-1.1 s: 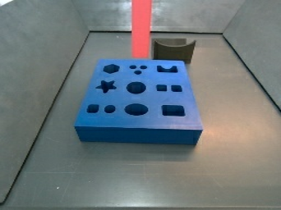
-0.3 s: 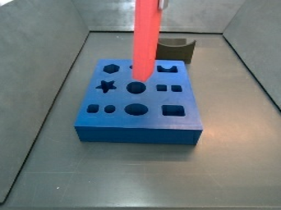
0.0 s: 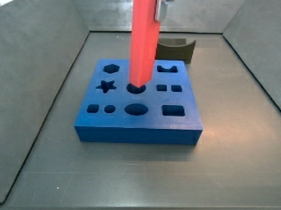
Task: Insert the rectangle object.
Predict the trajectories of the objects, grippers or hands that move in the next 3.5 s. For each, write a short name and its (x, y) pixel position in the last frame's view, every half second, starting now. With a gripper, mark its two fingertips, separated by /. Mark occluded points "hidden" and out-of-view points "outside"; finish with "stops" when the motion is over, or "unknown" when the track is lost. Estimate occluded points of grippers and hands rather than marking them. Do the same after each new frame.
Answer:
red rectangular block: (144, 39) (160, 53) (170, 65) (174, 69) (178, 72) (181, 77) (182, 89) (179, 101)
robot gripper: (160, 21)/(143, 10) (177, 38)/(162, 25) (187, 52)/(176, 38) (190, 57)/(181, 42) (193, 62)/(186, 46) (196, 69)/(190, 52) (196, 80)/(191, 65) (191, 93)/(187, 77)

